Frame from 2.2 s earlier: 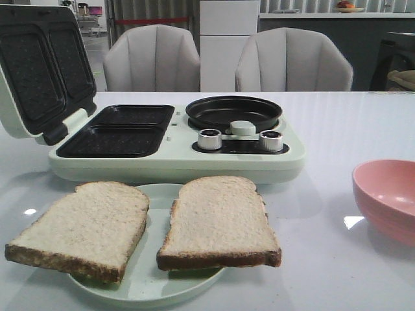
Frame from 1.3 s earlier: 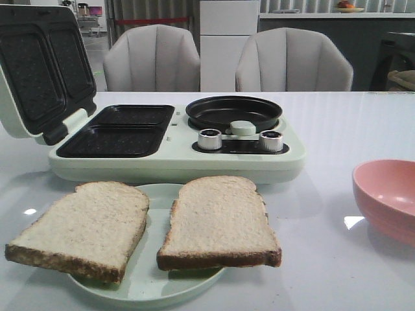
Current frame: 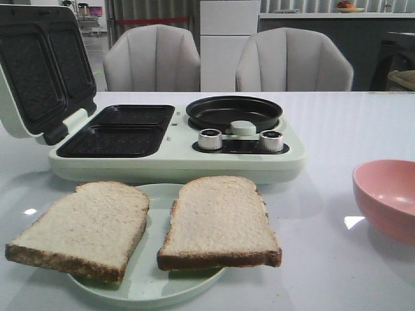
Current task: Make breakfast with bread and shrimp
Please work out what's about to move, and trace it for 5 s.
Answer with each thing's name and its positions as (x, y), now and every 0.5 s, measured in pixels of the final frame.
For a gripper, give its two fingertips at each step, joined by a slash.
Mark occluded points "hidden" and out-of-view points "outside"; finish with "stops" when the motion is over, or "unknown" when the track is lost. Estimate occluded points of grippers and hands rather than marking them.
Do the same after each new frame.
bread slice: (83, 229) (83, 229) (83, 229) (83, 229) (83, 229) (83, 229) (83, 229) (83, 204) (88, 155) (117, 68) (143, 47)
robot's left gripper: outside outside outside outside outside (24, 194)/(11, 258) (45, 208)/(36, 253) (43, 213)/(39, 232) (31, 105)/(32, 124) (56, 7)/(62, 24) (94, 8)/(99, 21)

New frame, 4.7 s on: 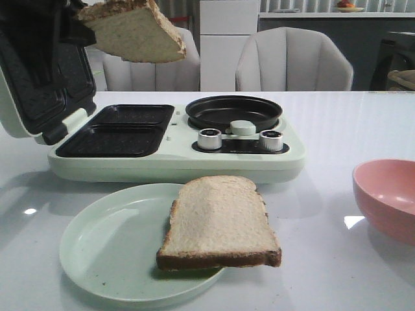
bread slice: (130, 31) (146, 59) (134, 82) (140, 87) (141, 95) (142, 94) (142, 109) (142, 113) stops
robot's left gripper: outside/(70, 0) (112, 23)/(117, 34) (100, 53)/(104, 63) (109, 57)/(114, 68) (109, 48)/(121, 76) (97, 34)/(110, 65) (54, 27)/(79, 54) outside outside outside outside
robot's right gripper: outside outside outside outside outside outside outside outside outside outside (402, 138)/outside

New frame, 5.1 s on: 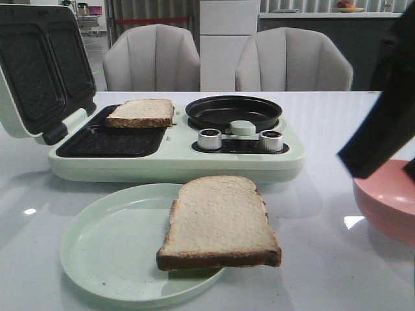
bread slice: (219, 224) (219, 224) (219, 224) (219, 224) (221, 217) (225, 202) (228, 186) (179, 100) (124, 91) (99, 121) (106, 130)
robot's right gripper: (352, 164)/(414, 181) (255, 226)/(313, 243) (226, 204)/(278, 220) (218, 210)/(268, 225) (219, 213)/(268, 228) (229, 227)/(255, 234) (229, 168)/(251, 175) (184, 67)/(205, 81) (125, 71)/(144, 82) (95, 102)/(131, 119) (137, 103)/(175, 114)

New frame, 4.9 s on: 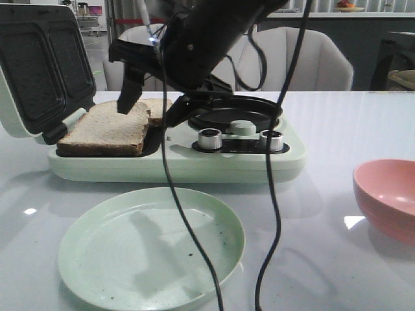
robot's right gripper: (127, 110)/(164, 123) (198, 40)/(240, 37) (250, 19)/(304, 15) outside outside stops

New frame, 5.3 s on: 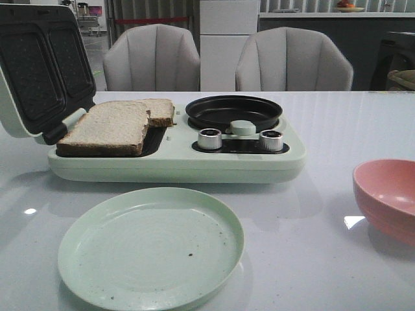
sandwich maker lid: (41, 70) (80, 87) (112, 104) stops
pink bowl: (401, 201) (401, 201) (401, 201) (401, 201) (401, 201) (401, 201) (401, 201) (401, 201) (401, 201) (399, 187) (396, 153)
robot's left gripper: outside (38, 7)/(45, 3) outside outside stops

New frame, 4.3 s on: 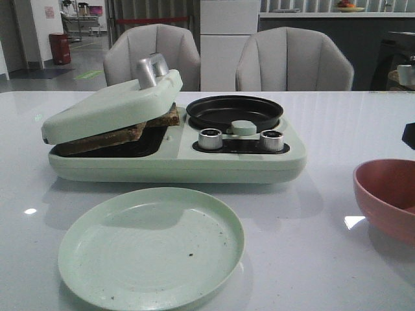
pink bowl: (401, 201) (398, 167) (394, 134) (351, 30) (299, 26) (256, 40) (253, 31) (250, 41) (254, 37) (258, 31) (257, 25)
shrimp: hidden hidden (387, 153) (336, 49) (288, 51) (248, 77) (236, 105) (228, 122) stops
shrimp: hidden hidden (406, 159) (358, 54) (305, 55) (260, 74) (250, 67) (246, 77) (248, 73) (250, 67) (248, 61)
robot's right gripper: outside outside outside outside outside (264, 3)/outside outside (254, 6)/outside outside (258, 11)/outside outside

